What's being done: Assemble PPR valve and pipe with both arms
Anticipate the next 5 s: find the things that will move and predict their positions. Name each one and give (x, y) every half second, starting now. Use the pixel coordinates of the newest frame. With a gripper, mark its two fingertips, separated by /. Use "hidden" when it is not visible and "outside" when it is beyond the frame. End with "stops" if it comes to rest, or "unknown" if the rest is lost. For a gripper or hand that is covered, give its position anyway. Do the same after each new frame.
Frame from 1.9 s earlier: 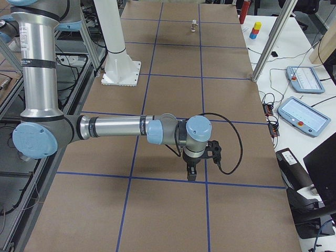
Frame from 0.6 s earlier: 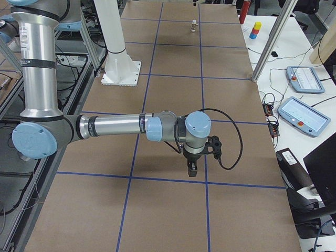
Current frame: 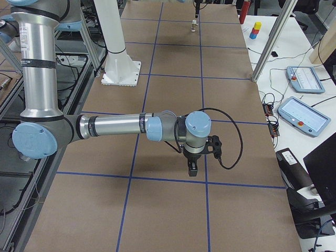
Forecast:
white PPR valve: (194, 26) (194, 26) (194, 26) (194, 26) (194, 26) (196, 24) (198, 26) (197, 49) (195, 59) (192, 65) (190, 71)
right gripper: (196, 18)/(196, 16) (195, 24)/(195, 21) (195, 25)/(195, 23) (194, 26)/(194, 24) (194, 26)/(194, 25) (196, 25)/(196, 23) (198, 27)/(198, 25) (197, 49)/(197, 47) (195, 59)/(196, 57) (193, 66)/(193, 63) (190, 72)/(191, 70)

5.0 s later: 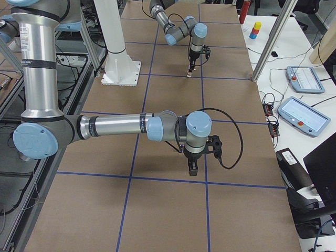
small metal pipe fitting: hidden hidden (182, 149) (182, 149) (182, 149) (182, 149) (182, 149) (182, 149) (184, 146) (189, 140) (195, 111)
left gripper: (193, 176)/(193, 172) (193, 176)/(193, 172) (195, 174)/(195, 169) (194, 168)/(194, 163) (191, 160)/(191, 155) (188, 153)/(189, 148) (187, 152)/(187, 148) (185, 152)/(185, 148) (187, 149)/(187, 146) (191, 143)/(191, 141) (197, 114)/(197, 112)
right gripper: (190, 72)/(191, 70) (189, 73)/(189, 71) (191, 72)/(192, 69) (192, 61)/(192, 58) (193, 47)/(193, 44) (193, 33)/(193, 30) (193, 33)/(193, 30) (193, 33)/(193, 30) (193, 33)/(193, 30) (193, 33)/(193, 30) (192, 27)/(192, 24)

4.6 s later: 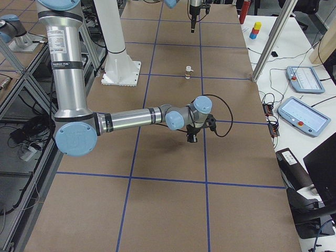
small metal pipe fitting: (190, 139) (197, 105) (203, 71) (194, 62) (191, 60) (190, 63) (190, 64) stops
left gripper: (192, 142)/(192, 140) (198, 107)/(198, 105) (203, 73)/(204, 72) (195, 63)/(196, 61) (192, 60)/(193, 59) (191, 63)/(192, 61) (191, 64)/(191, 63) stops
right gripper: (193, 33)/(193, 30) (192, 26)/(192, 23) (192, 19)/(192, 17) stops

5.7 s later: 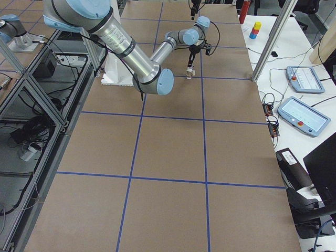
left gripper: (190, 67)/(190, 66) (190, 68)/(190, 65) (190, 68)/(190, 65) (190, 68)/(191, 64) (191, 65)/(192, 61) (194, 70)/(195, 66) (201, 99)/(203, 95) (208, 127)/(211, 124) (200, 157)/(203, 153) (187, 188)/(189, 183) (184, 194)/(185, 190)

